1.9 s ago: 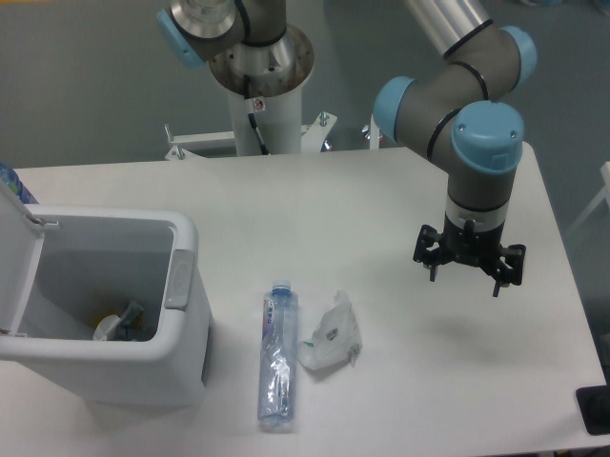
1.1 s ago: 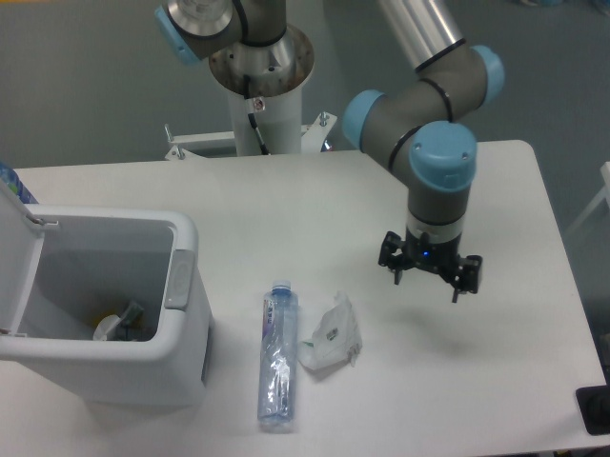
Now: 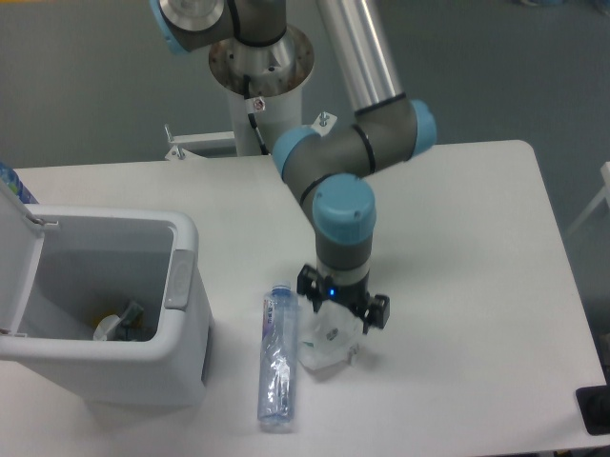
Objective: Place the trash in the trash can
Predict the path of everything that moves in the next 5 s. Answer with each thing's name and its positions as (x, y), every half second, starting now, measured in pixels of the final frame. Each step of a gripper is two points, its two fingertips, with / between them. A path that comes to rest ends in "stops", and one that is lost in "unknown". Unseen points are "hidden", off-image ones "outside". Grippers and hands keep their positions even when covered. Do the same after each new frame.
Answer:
crumpled white wrapper: (332, 337) (329, 348) (325, 356) (302, 346) (172, 302) (132, 284) (134, 302) (136, 316) stops
gripper: (367, 327)/(320, 307) (340, 346)/(340, 346) (346, 351)/(346, 351) (350, 354)/(350, 354) (224, 285)/(224, 285) (151, 291)/(88, 254) (199, 293)/(123, 253) (332, 370)/(258, 349) (376, 406)/(314, 399) (352, 400)/(296, 398) (312, 393)/(259, 389)

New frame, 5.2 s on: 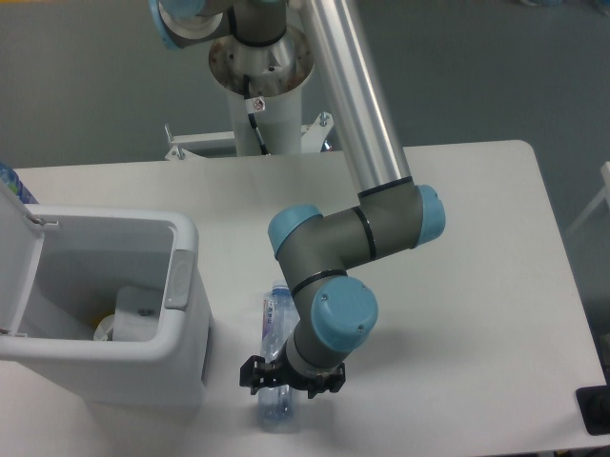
clear plastic bottle: (277, 358) (278, 358) (279, 359) (290, 365) (301, 374) (289, 371) (235, 325) (152, 311) (114, 306) (117, 308) (108, 326)
gripper: (308, 394)/(255, 390) (309, 394)/(257, 391) (299, 395)/(265, 393) (296, 401)/(275, 399) (327, 421)/(302, 418) (308, 404)/(278, 394) (255, 338)/(221, 318) (161, 350)/(125, 326) (113, 348)/(55, 304) (114, 331)/(40, 270) (228, 336)/(153, 284)

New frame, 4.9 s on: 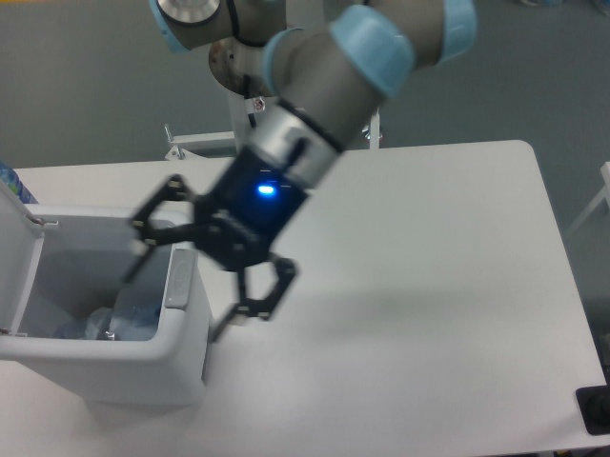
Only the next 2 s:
gripper: (205, 335)/(130, 281) (336, 341)/(262, 304) (397, 342)/(326, 318) (484, 307)/(420, 292) (506, 292)/(445, 278)

